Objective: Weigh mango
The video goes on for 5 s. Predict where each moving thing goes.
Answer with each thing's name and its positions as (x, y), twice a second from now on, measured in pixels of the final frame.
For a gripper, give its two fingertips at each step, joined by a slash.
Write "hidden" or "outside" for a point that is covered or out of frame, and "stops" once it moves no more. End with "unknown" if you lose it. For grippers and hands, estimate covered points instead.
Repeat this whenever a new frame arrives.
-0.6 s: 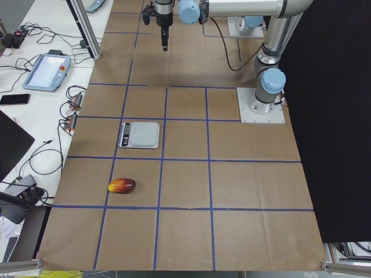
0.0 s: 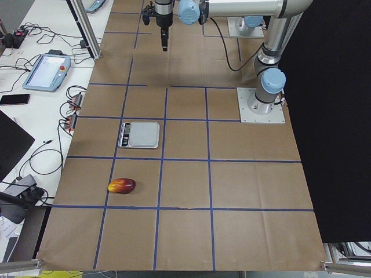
red-yellow mango: (122, 186) (122, 186) (122, 186) (122, 186) (122, 186) (122, 186) (122, 186) (122, 180) (124, 159) (126, 139) (132, 126)
robot gripper: (165, 50)/(165, 45) (155, 74)/(155, 68) (145, 98)/(144, 92) (129, 136)/(129, 129) (110, 181)/(111, 173) (110, 197)/(111, 188) (114, 198)/(115, 188) (117, 192)/(118, 181) (119, 170)/(121, 160) (121, 148)/(123, 139) (127, 134)/(128, 127)

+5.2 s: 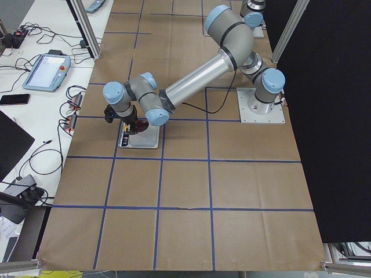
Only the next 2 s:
robot gripper: (133, 134)/(133, 126) (135, 123)/(135, 116) (137, 112)/(136, 106) (149, 83)/(148, 77) (162, 53)/(162, 48)

